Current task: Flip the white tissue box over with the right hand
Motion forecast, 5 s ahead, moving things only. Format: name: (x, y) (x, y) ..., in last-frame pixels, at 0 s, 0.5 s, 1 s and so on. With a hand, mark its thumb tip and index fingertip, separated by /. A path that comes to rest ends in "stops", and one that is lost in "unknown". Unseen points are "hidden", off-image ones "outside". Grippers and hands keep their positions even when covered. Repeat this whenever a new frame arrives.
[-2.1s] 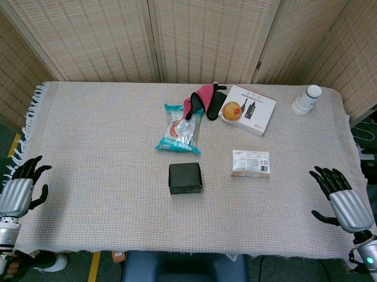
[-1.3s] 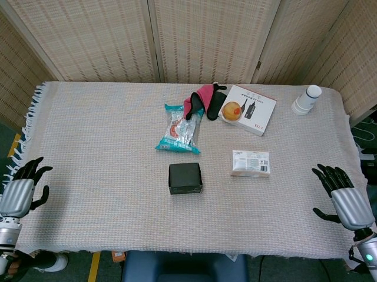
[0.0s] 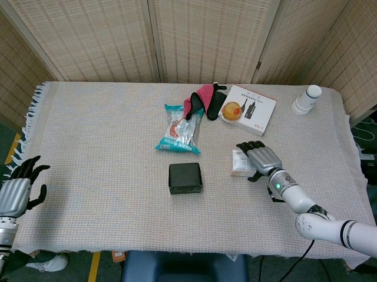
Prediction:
white tissue box: (250, 164) (250, 164) (250, 164) (251, 164) (246, 163) (242, 148) (248, 153) (246, 160) (251, 161) (254, 160) (255, 159)
right hand: (248, 179)/(237, 145) (249, 176)/(242, 143) (245, 176)/(238, 145) (242, 174)/(238, 149) (238, 171)/(235, 146) (240, 155)/(245, 129) (248, 159)/(256, 134) (247, 167)/(254, 143) (252, 170)/(260, 145) (256, 171)/(263, 143) (256, 171)/(261, 138)

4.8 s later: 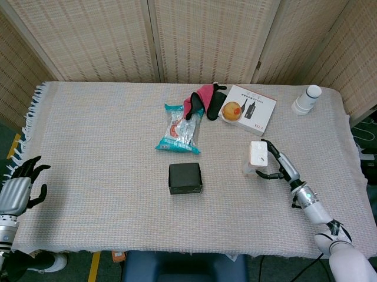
white tissue box: (255, 159) (255, 159) (255, 159) (255, 159) (255, 159) (255, 159) (255, 159) (255, 158) (243, 148) (245, 143) (234, 154)
right hand: (256, 171)/(262, 140) (256, 172)/(261, 135) (252, 165)/(258, 126) (255, 169)/(252, 132) (257, 168)/(253, 132) (260, 168)/(256, 133) (260, 167)/(256, 133) (259, 165)/(255, 138) (250, 156)/(251, 129) (257, 152)/(263, 127) (247, 162)/(251, 138)

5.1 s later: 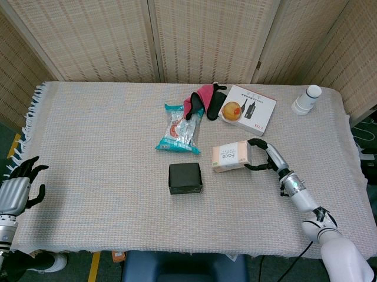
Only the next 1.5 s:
white tissue box: (232, 156) (236, 158) (239, 161) (239, 161)
right hand: (244, 164)/(248, 141) (250, 167)/(252, 143) (252, 172)/(252, 138) (254, 179)/(254, 138)

